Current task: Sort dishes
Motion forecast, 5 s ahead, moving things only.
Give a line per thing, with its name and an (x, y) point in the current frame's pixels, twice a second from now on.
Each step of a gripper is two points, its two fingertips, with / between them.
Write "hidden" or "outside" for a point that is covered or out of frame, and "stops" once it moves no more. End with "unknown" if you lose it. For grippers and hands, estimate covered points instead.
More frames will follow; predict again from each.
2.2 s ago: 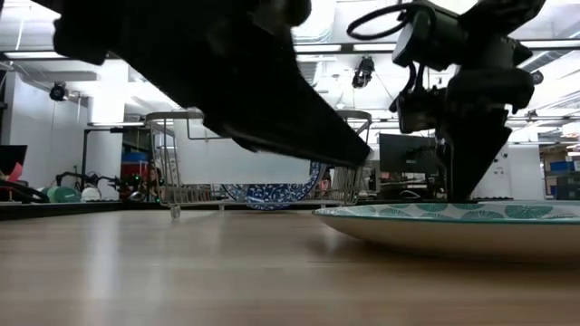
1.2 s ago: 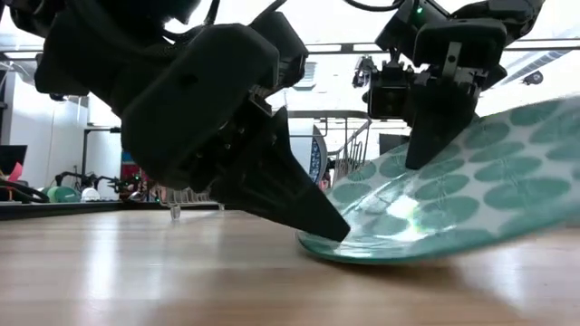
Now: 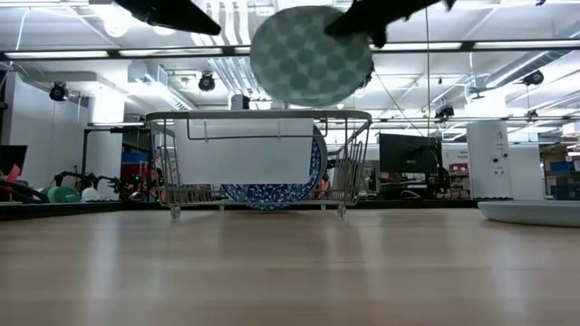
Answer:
green patterned plate: (311, 56) (286, 68) (278, 82) (275, 115) (275, 133) (276, 147) (274, 154) (272, 159) stops
left gripper: (221, 28)/(217, 34) (222, 18)/(219, 24) (223, 24)/(219, 29) (224, 28)/(220, 33) (230, 36)/(225, 40) (235, 41)/(230, 46) (240, 49)/(235, 54) (245, 57)/(240, 62) (244, 61)/(239, 65) (261, 45)/(257, 49) (270, 31)/(266, 36)
right gripper: (324, 32)/(333, 36) (304, 46)/(312, 50) (297, 61)/(306, 65) (292, 90)/(302, 94) (290, 106)/(300, 110) (293, 119)/(301, 123) (294, 123)/(305, 127) (295, 125)/(308, 129) (300, 115)/(314, 121) (355, 106)/(363, 111) (422, 158)/(430, 160)

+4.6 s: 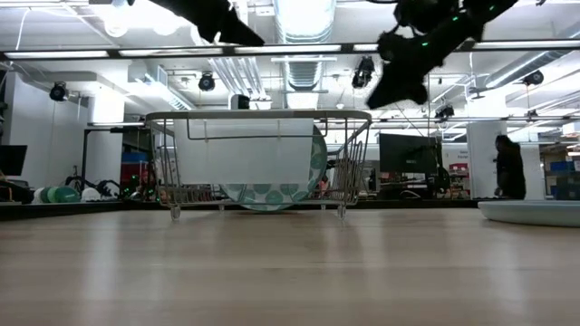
plain light blue plate: (556, 213) (556, 213) (556, 213) (556, 213) (543, 214) (524, 215) (502, 215) (465, 215) (434, 154) (407, 52) (384, 24)
left gripper: (265, 42)/(260, 46) (272, 28)/(268, 34) (275, 12)/(272, 19) (274, 2)/(271, 5) (277, 1)/(273, 7) (278, 5)/(275, 13) (280, 9)/(276, 17) (283, 6)/(280, 14) (291, 4)/(283, 11) (304, 1)/(286, 9) (299, 0)/(284, 5)
right gripper: (366, 104)/(373, 109) (436, 172)/(445, 173) (484, 201)/(492, 198) (487, 191)/(494, 191) (489, 204)/(500, 203) (472, 199)/(482, 202) (454, 196)/(461, 200) (453, 218)/(452, 208) (436, 152)/(432, 141) (409, 25)/(404, 24) outside

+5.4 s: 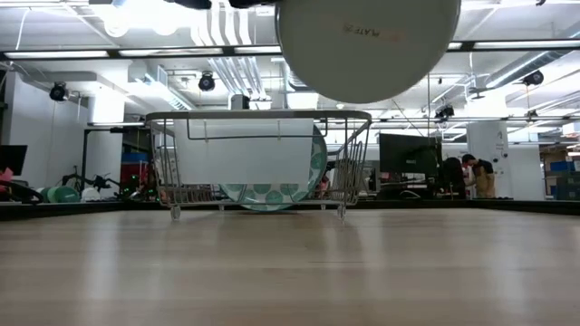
plain light blue plate: (367, 16) (352, 27) (337, 38) (356, 25) (354, 20) (330, 72) (308, 101) (287, 131) (269, 154) (268, 156) (260, 186)
left gripper: (292, 0)/(281, 0) (300, 13)/(297, 26) (308, 26)/(314, 53) (332, 17)/(337, 47) (325, 10)/(324, 37) (274, 4)/(276, 20) (270, 21)/(270, 34) (265, 39)/(263, 48) (262, 55)/(259, 61) (265, 65)/(261, 70) (256, 82)/(253, 86)
right gripper: outside outside (417, 1)/(421, 36) (390, 18)/(397, 48) (362, 24)/(378, 34) (351, 64)/(362, 68) (330, 87)/(341, 92) (309, 110)/(320, 117) (292, 128)/(303, 136) (290, 128)/(304, 138) (300, 129)/(312, 140)

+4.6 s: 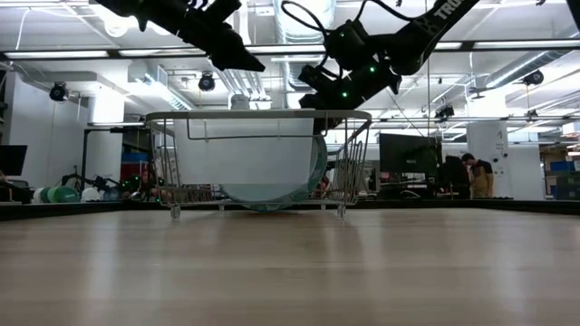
plain light blue plate: (267, 157) (258, 193) (251, 217) (249, 220) (249, 220) (249, 220) (242, 217) (225, 208) (229, 178) (262, 102) (306, 54)
left gripper: (266, 67)/(262, 72) (254, 86)/(251, 90) (243, 94)/(239, 98) (228, 80)/(223, 86) (194, 79)/(189, 86) (163, 119)/(156, 127) (168, 156)/(161, 165) (187, 179)/(179, 185) (198, 94)/(191, 99) (201, 0)/(196, 5) outside
right gripper: (290, 128)/(304, 139) (302, 129)/(314, 141) (317, 113)/(326, 125) (345, 91)/(350, 104) (374, 112)/(382, 126) (369, 159)/(384, 170) (339, 192)/(357, 206) (307, 209)/(324, 222) (301, 179)/(314, 193) (315, 91)/(323, 103) (327, 25)/(336, 29)

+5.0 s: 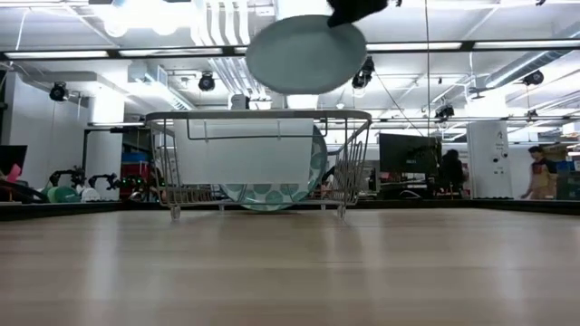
plain light blue plate: (306, 54) (289, 77) (280, 100) (271, 121) (273, 132) (275, 144) (277, 152) (279, 156) (272, 170) (261, 190) (250, 211)
left gripper: outside (214, 35)/(210, 41) (218, 27)/(215, 33) (221, 36)/(217, 41) (227, 31)/(223, 35) (233, 37)/(229, 42) (237, 42)/(233, 46) (239, 44)/(234, 50) (227, 52)/(223, 57) (207, 62)/(202, 68) (187, 73)/(182, 79)
right gripper: (327, 25)/(336, 29) (306, 43)/(319, 56) (295, 61)/(309, 77) (286, 82)/(298, 98) (288, 94)/(295, 108) (290, 104)/(298, 118) (292, 112)/(303, 130) (294, 118)/(311, 146) (312, 114)/(328, 142) (340, 105)/(352, 126) (368, 95)/(376, 110)

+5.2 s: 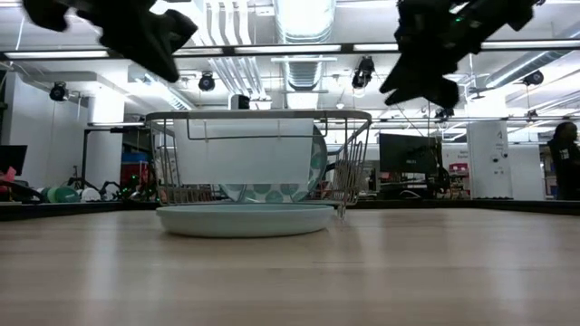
plain light blue plate: (246, 219) (245, 215) (244, 210) (242, 206) (239, 201) (252, 198) (276, 195) (291, 189) (294, 179) (312, 126) (333, 63)
left gripper: (179, 77)/(174, 83) (183, 128)/(177, 134) (187, 179)/(180, 184) (189, 210)/(181, 215) (189, 211)/(181, 217) (201, 213)/(193, 218) (223, 215)/(214, 220) (237, 215)/(227, 223) (240, 215)/(229, 226) (230, 142)/(221, 152) (216, 50)/(211, 58)
right gripper: (380, 91)/(385, 103) (362, 131)/(372, 147) (344, 171)/(359, 192) (333, 191)/(350, 217) (331, 182)/(345, 213) (343, 160)/(357, 192) (365, 130)/(380, 162) (365, 125)/(385, 152) (334, 158)/(364, 174) (340, 119)/(365, 130) (355, 61)/(372, 69)

